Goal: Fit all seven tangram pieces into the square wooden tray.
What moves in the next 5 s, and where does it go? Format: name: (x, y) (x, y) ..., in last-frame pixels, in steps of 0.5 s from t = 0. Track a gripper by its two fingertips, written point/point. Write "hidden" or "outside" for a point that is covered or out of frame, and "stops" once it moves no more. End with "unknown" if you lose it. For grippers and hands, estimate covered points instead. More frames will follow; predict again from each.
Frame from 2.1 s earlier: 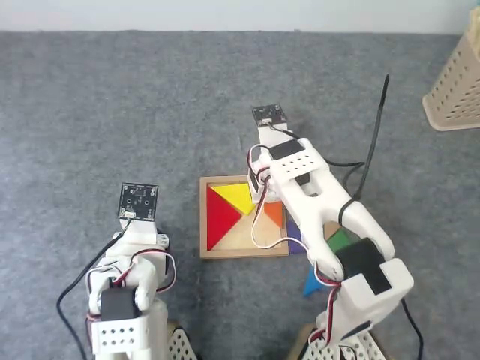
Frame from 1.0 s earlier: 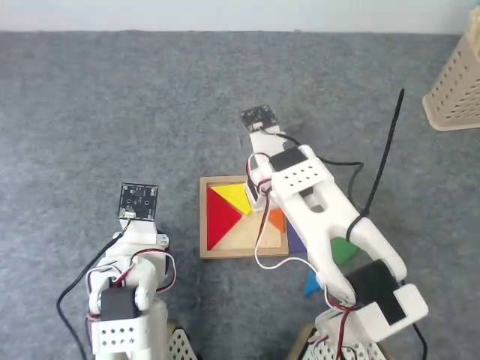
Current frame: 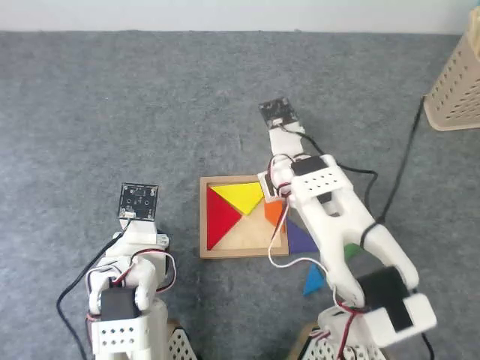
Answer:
orange parallelogram: (275, 209) (274, 209) (274, 210) (271, 218) (268, 235) (262, 236) (260, 237) (246, 245) (241, 248) (235, 247) (231, 247)
right gripper: (290, 186)/(275, 191) (279, 188)/(265, 196) (287, 183)/(272, 189) (286, 197)/(271, 203) (267, 209)/(253, 218) (268, 210)/(255, 219) (279, 217)/(266, 225) (266, 228)/(253, 237) (261, 227)/(249, 237) (255, 237)/(244, 248) (243, 241)/(235, 255)

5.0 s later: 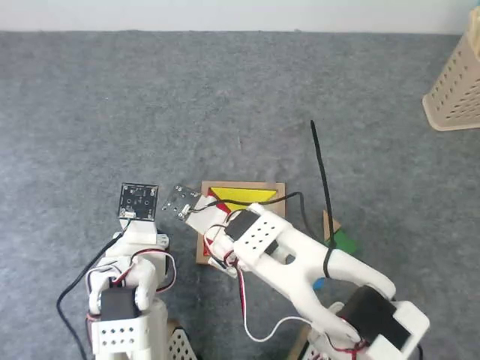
right gripper: (243, 241)/(235, 255) (291, 207)/(277, 215) (332, 222)/(317, 229) (333, 220)/(314, 227) (333, 219)/(312, 226) (334, 217)/(313, 224) (335, 216)/(313, 222) (333, 218)/(315, 223) (309, 218)/(296, 226) (280, 217)/(272, 230) (251, 217)/(247, 234)

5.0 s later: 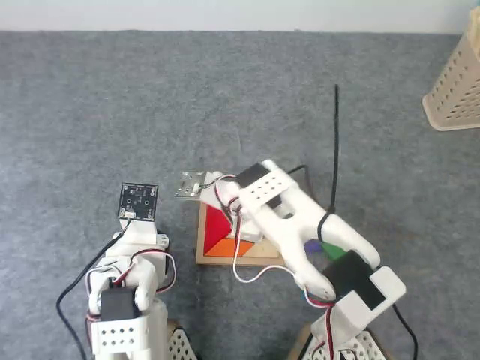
right gripper: (251, 217)/(247, 234) (251, 215)/(247, 232) (252, 214)/(247, 230) (253, 212)/(247, 229) (252, 215)/(245, 231) (250, 219)/(244, 234) (250, 222)/(243, 237) (250, 227)/(242, 241) (243, 229)/(236, 243) (243, 228)/(236, 242) (251, 226)/(242, 240)

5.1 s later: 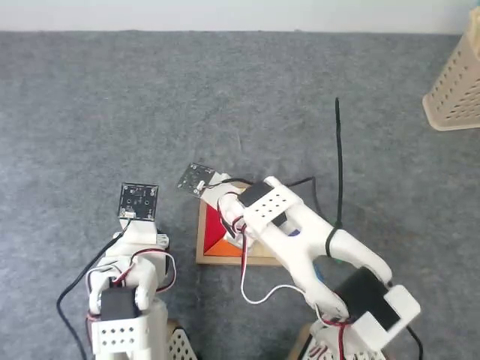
green square: (341, 247) hidden hidden (341, 247) (341, 248) hidden hidden hidden hidden hidden (257, 219)
right gripper: (252, 226)/(244, 239) (247, 227)/(240, 240) (281, 223)/(269, 235) (325, 218)/(308, 229) (344, 230)/(323, 245) (348, 239)/(327, 257) (344, 230)/(324, 246) (326, 212)/(305, 228) (272, 204)/(254, 224) (268, 207)/(250, 226) (264, 209)/(247, 227)

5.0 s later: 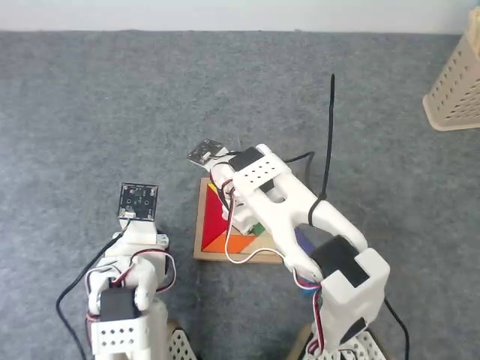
small blue triangle: (313, 281) (313, 281) (313, 281) (313, 281) (313, 281) (313, 281) hidden hidden hidden hidden (305, 261)
right gripper: (264, 209)/(247, 227) (276, 206)/(258, 223) (287, 202)/(269, 219) (299, 198)/(281, 215) (317, 237)/(298, 255) (316, 257)/(307, 277) (315, 260)/(308, 280) (316, 254)/(305, 271) (311, 246)/(305, 262) (307, 248)/(305, 265) (308, 253)/(306, 268)

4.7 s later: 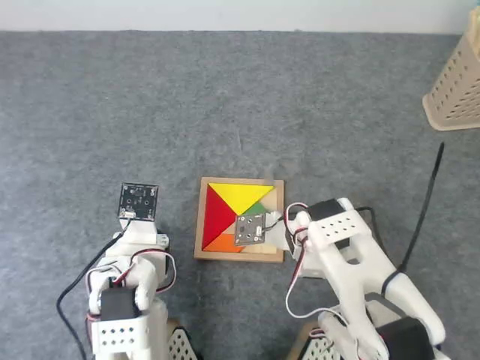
small blue triangle: hidden (305, 261) (300, 243) hidden (272, 198) (272, 200) (277, 198) (281, 198) (272, 202) (273, 202) (269, 203)
right gripper: (306, 252)/(305, 268) (309, 254)/(307, 268) (307, 235)/(300, 249) (293, 199)/(284, 212) (281, 189)/(268, 197) (280, 190)/(265, 195) (286, 189)/(271, 192) (289, 191)/(275, 193) (280, 193)/(263, 197) (281, 193)/(263, 197) (273, 190)/(256, 196)

